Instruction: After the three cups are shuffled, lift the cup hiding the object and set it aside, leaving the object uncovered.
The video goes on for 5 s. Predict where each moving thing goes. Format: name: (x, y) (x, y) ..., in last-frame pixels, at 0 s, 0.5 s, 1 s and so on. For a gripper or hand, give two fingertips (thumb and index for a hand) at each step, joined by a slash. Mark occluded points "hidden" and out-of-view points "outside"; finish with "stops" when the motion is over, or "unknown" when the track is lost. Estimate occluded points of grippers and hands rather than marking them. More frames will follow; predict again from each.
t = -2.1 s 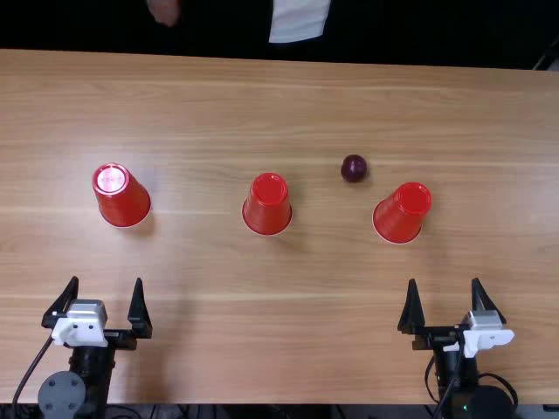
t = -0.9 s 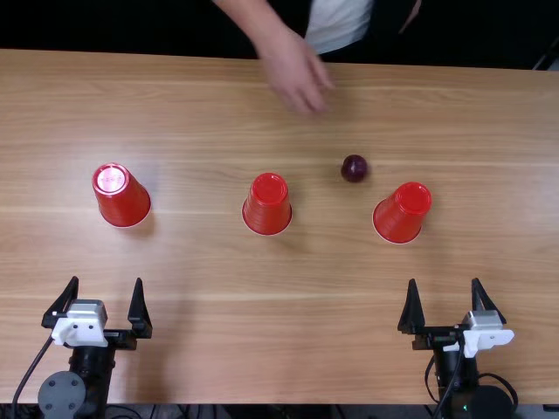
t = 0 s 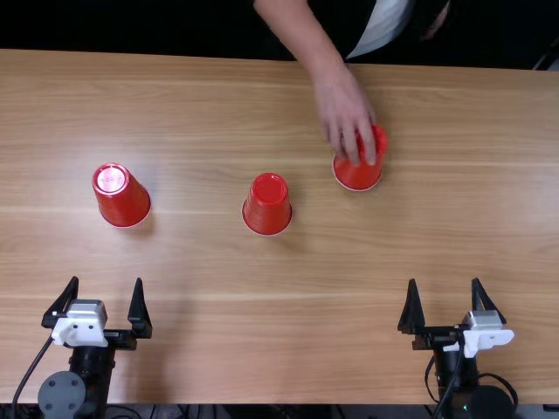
red plastic cup: (121, 196) (121, 196) (121, 196) (134, 188) (146, 179) (160, 173) (201, 188) (242, 203) (256, 208) stops
red plastic cup: (267, 204) (267, 204) (267, 204) (260, 217) (252, 229) (242, 240) (195, 220) (147, 200) (148, 216) (185, 249) (368, 250)
red plastic cup: (360, 159) (380, 196) (396, 211) (396, 211) (396, 211) (396, 211) (396, 211) (396, 211) (376, 195) (338, 171) (194, 163)
hand on the left: (376, 125)/(372, 163) (395, 164)/(393, 199) (397, 133)/(397, 160) (343, 152)/(347, 179) (289, 172)/(297, 198) (239, 188)/(250, 213) (241, 150)/(247, 174) (243, 113)/(245, 134) (216, 144)/(214, 167) (191, 206)/(187, 231) (376, 208)/(382, 235)
hand on the right: (428, 29)/(422, 39) (435, 37)/(430, 47) (431, 33)/(426, 41) (340, 75)/(330, 76) (249, 116)/(234, 112) (169, 153)/(152, 145) (253, 133)/(248, 141) (337, 112)/(344, 137) (362, 111)/(365, 141) (348, 118)/(340, 147) (207, 119)/(185, 134)

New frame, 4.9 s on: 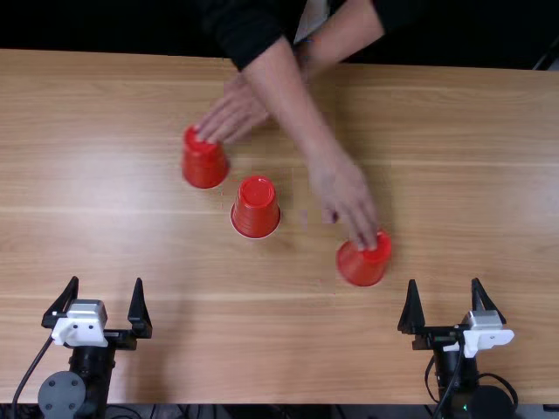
red plastic cup: (363, 258) (396, 205) stops
red plastic cup: (204, 157) (133, 197) stops
hand on the left: (370, 214)/(377, 243) (408, 168)/(407, 187) (391, 100)/(392, 116) (318, 70)/(317, 84) (245, 41)/(242, 51) (187, 17)/(183, 25) (190, 14)/(185, 22) stops
hand on the right: (219, 113)/(197, 128) (137, 151)/(120, 163) (194, 87)/(176, 100) (257, 69)/(243, 80) (321, 51)/(310, 61) (373, 36)/(366, 44) (377, 34)/(372, 40) (378, 41)/(372, 47) stops
robot's left gripper: (81, 277)/(141, 279) (81, 277)/(140, 279) (81, 277)/(141, 279) (81, 277)/(140, 279) (81, 277)/(141, 279) (81, 276)/(141, 279) (68, 274)/(133, 277) (46, 263)/(118, 263) (34, 267)/(108, 261) (42, 255)/(113, 249) (51, 248)/(119, 241)
robot's right gripper: (413, 278)/(474, 277) (413, 278)/(474, 277) (413, 278)/(474, 277) (413, 278)/(474, 277) (413, 278)/(474, 277) (413, 278)/(474, 277) (424, 278)/(490, 276) (445, 269)/(518, 266) (439, 251)/(509, 247) (428, 254)/(492, 248) (427, 250)/(491, 244)

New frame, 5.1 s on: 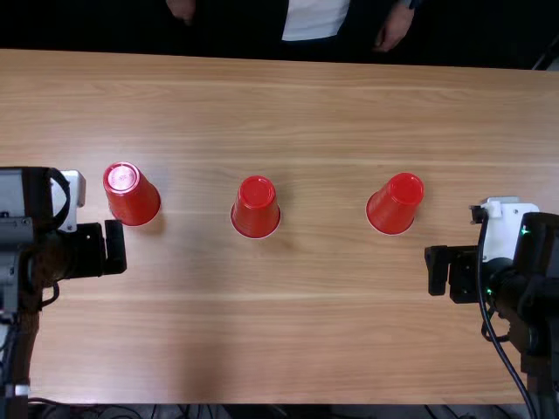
red plastic cup: (132, 195) (132, 195) (132, 195) (132, 195) (132, 195) (134, 195) (115, 192) (78, 184) (46, 209) (36, 227) (34, 234)
robot's left gripper: (53, 246)/(120, 240) (73, 197)/(137, 194) (87, 174)/(146, 174) (96, 171)/(152, 172) (99, 194)/(153, 195) (102, 194)/(152, 195) (110, 194)/(142, 194) (71, 174)/(109, 171) (14, 215)/(52, 205) (8, 239)/(46, 226) (2, 244)/(54, 226)
robot's right gripper: (427, 249)/(491, 244) (426, 246)/(490, 241) (425, 246)/(488, 242) (423, 241)/(485, 237) stops

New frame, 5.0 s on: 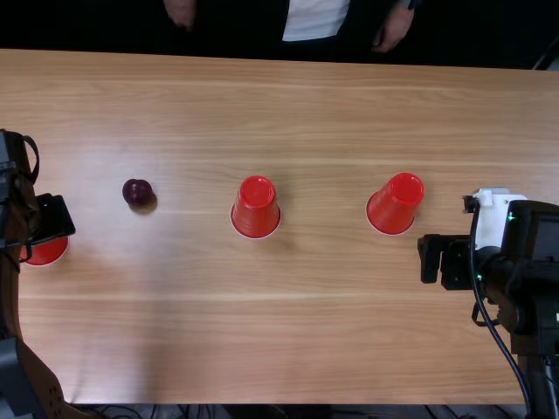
robot's left gripper: (2, 244)/(54, 226) outside/(42, 201) (48, 244)/(117, 234) (61, 293)/(128, 282) (71, 335)/(133, 326) (79, 327)/(137, 320) (70, 289)/(132, 288) (75, 277)/(137, 279) stops
robot's right gripper: (419, 240)/(481, 237) (419, 241)/(481, 238) (420, 244)/(483, 242) (425, 273)/(490, 270) (419, 324)/(483, 320) (418, 337)/(481, 336) (433, 306)/(501, 306) (427, 277)/(493, 277) (419, 278)/(480, 278) stops

